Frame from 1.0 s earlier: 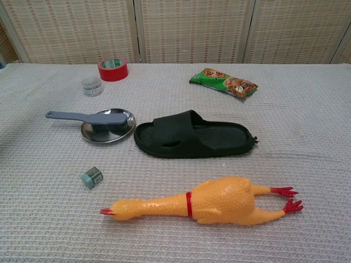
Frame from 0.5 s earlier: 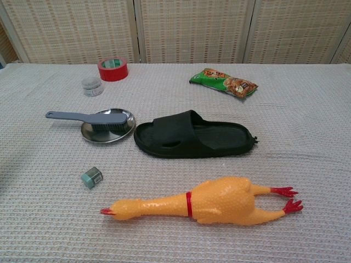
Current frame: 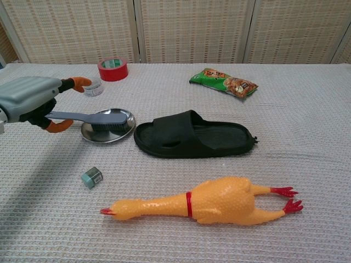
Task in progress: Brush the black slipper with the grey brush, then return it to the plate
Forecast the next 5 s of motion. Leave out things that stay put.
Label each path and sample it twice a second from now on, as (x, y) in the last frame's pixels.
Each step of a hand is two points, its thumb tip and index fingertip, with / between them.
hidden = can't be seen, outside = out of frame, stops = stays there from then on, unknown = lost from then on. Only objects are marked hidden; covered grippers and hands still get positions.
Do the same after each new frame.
grey brush: (92, 119) (92, 119) (92, 119) (91, 120) (91, 120) (91, 114) (89, 109) (98, 106) (117, 106) (136, 113) (151, 115)
left robot hand: (72, 121)/(90, 83) (94, 125)/(111, 99) (96, 126)/(111, 105) (93, 127)/(104, 112) (93, 127)/(102, 113) (92, 122)/(102, 107) (91, 117)/(100, 102) (98, 114)/(109, 97) (117, 114)/(127, 98) (135, 122)/(145, 105) (148, 122)/(158, 106)
right robot hand: outside outside outside outside outside outside outside (329, 139)/(285, 109) (304, 147)/(262, 124) (289, 156)/(251, 137) (285, 157)/(248, 138)

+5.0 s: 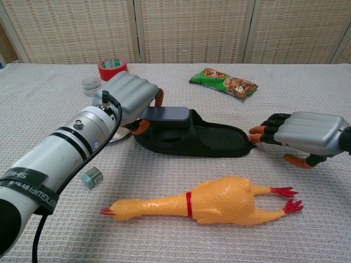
grey brush: (151, 115) (156, 115) (139, 112) (150, 114) (137, 109) (138, 110) (132, 110) (107, 111) (74, 111) (83, 125) (83, 120)
black slipper: (191, 135) (189, 136) (184, 134) stops
left robot hand: (148, 122)/(158, 106) (153, 122)/(163, 106) (139, 119)/(149, 104) (149, 122)/(159, 106) (138, 116)/(147, 101) (139, 117)/(149, 102) (133, 117)/(143, 101) (110, 118)/(119, 102) (76, 118)/(84, 103) (84, 131)/(93, 117) (86, 129)/(108, 101)
right robot hand: (285, 157)/(248, 138) (286, 157)/(247, 137) (287, 156)/(246, 137) (286, 156)/(246, 138) (285, 154)/(245, 135) (281, 152)/(242, 133) (278, 148)/(237, 127) (304, 126)/(261, 101) (342, 98)/(296, 67) (350, 90)/(310, 58) (350, 93)/(314, 60)

